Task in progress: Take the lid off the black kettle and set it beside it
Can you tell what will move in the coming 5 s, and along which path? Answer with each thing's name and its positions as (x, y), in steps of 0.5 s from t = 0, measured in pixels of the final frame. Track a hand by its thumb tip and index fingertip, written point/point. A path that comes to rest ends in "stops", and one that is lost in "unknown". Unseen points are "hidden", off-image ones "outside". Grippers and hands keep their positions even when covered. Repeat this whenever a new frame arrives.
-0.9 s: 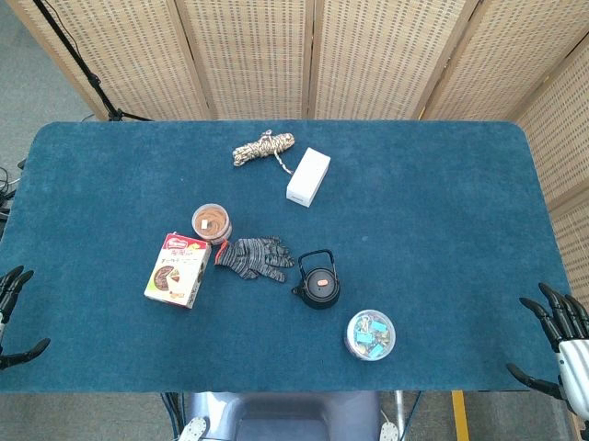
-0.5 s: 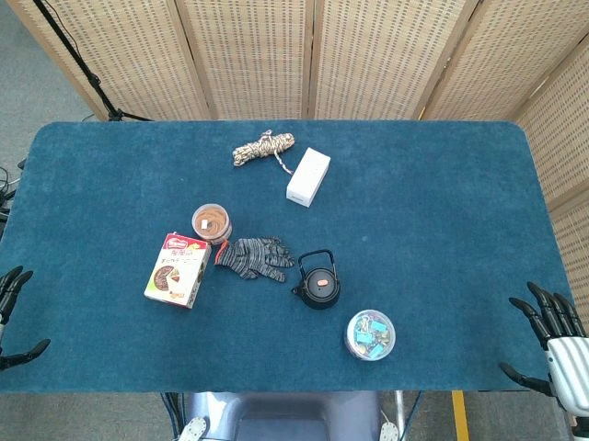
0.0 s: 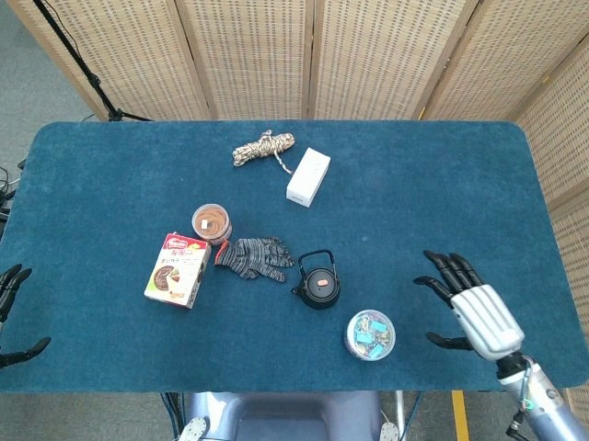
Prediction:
round black kettle lid: (321, 283) (321, 283) (321, 283) (321, 283) (321, 283) (321, 283) (321, 283) (322, 283) (324, 282) (341, 269) (362, 269)
left robot hand: (51, 338)/(31, 269) (47, 335)/(27, 266) (43, 335)/(25, 266) stops
right robot hand: (427, 334)/(413, 281) (343, 312)/(325, 266) (300, 292)/(292, 273) (312, 289)/(306, 270) (325, 289)/(318, 275) (322, 288)/(317, 277) (321, 288)/(316, 277) (321, 287)/(316, 276) (324, 286)/(319, 275) (341, 272)/(336, 261) (361, 273)/(358, 262)

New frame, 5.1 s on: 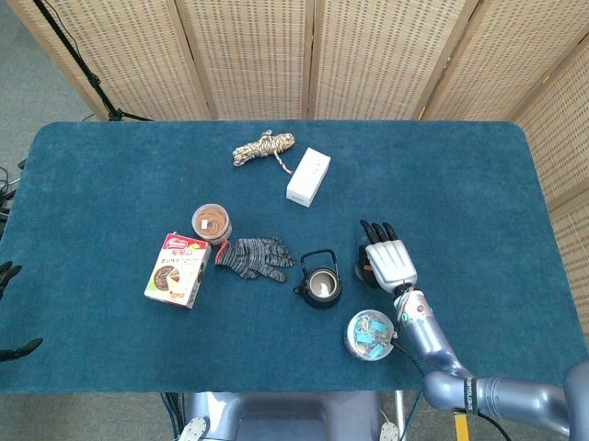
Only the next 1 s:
right robot hand: (364, 274)/(363, 263) (387, 270)/(378, 235) (443, 297)/(442, 241)

